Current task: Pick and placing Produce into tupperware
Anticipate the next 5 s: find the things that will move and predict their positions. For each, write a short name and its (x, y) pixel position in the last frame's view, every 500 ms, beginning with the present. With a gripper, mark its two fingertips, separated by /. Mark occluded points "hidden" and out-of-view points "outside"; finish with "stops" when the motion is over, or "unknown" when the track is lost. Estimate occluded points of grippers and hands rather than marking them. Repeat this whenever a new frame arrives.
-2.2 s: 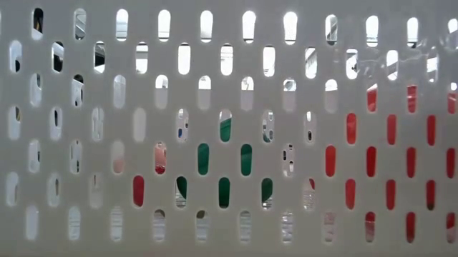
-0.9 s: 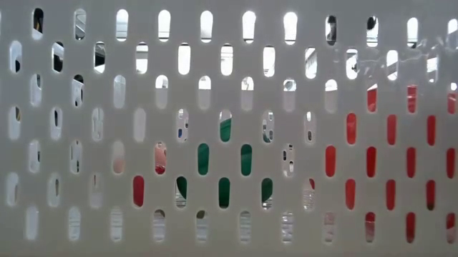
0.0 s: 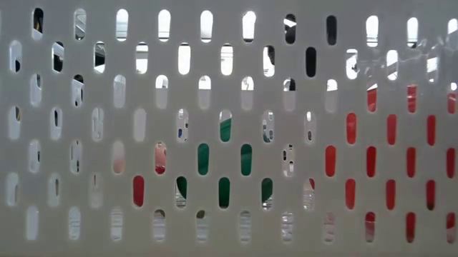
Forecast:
black gripper: (290, 96)/(318, 94) (267, 96)/(298, 96) (250, 102)/(283, 102) (246, 118)/(276, 118) (244, 131)/(273, 131) (243, 136)/(272, 136) (244, 137)/(272, 137) (245, 138)/(271, 138) (247, 139)/(270, 139) (247, 139)/(270, 139) (245, 134)/(269, 134)

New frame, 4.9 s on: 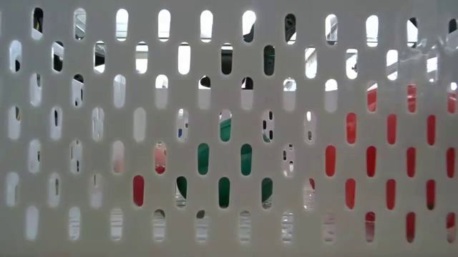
black gripper: (247, 139)/(270, 139) (239, 115)/(262, 113) (231, 90)/(254, 87) (228, 71)/(251, 69) (232, 55)/(254, 54) (236, 44)/(256, 43) outside outside outside outside outside

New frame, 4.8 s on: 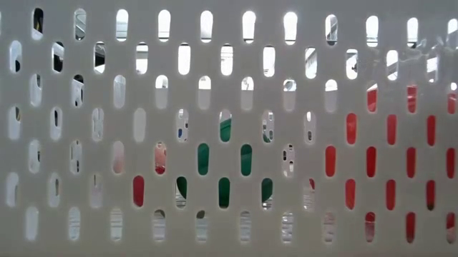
black gripper: outside outside outside outside (304, 125)/(340, 125) (303, 140)/(337, 140) (299, 146)/(333, 146) (291, 152)/(326, 152) (291, 153)/(326, 153) (292, 153)/(324, 153) (293, 153)/(322, 153)

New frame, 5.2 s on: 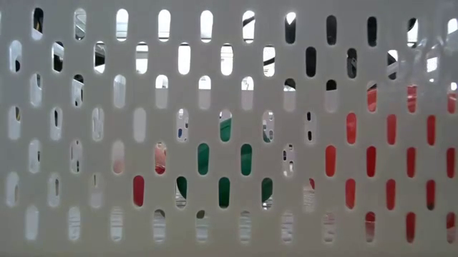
black gripper: (293, 153)/(321, 153) (293, 153)/(321, 153) (292, 153)/(320, 153) (291, 151)/(318, 151) (289, 150)/(317, 150) (288, 136)/(315, 136) (286, 118)/(314, 120) (285, 62)/(313, 66) outside outside outside

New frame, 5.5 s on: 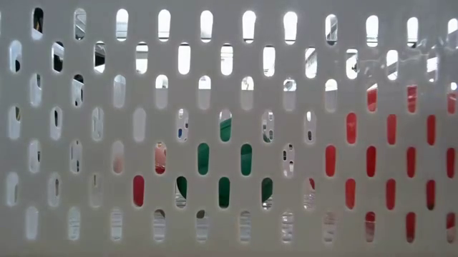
dark red fruit: hidden hidden (286, 73) (292, 91) (293, 95) (300, 142) (307, 188) stops
black gripper: outside outside (268, 70)/(306, 73) (271, 87)/(313, 91) (272, 90)/(316, 94) (259, 62)/(314, 58) (247, 34)/(311, 21) outside outside outside outside

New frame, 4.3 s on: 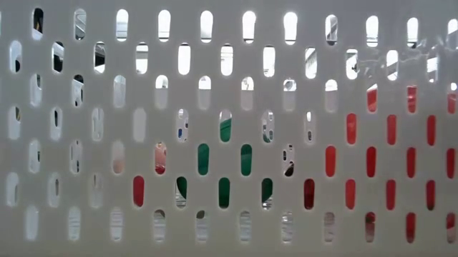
black gripper: outside outside (351, 73)/(390, 75) (351, 88)/(389, 92) (352, 107)/(387, 113) (352, 114)/(386, 121) (351, 115)/(385, 122) (343, 118)/(378, 125) (348, 118)/(380, 125) (353, 118)/(382, 125) (356, 118)/(384, 125)

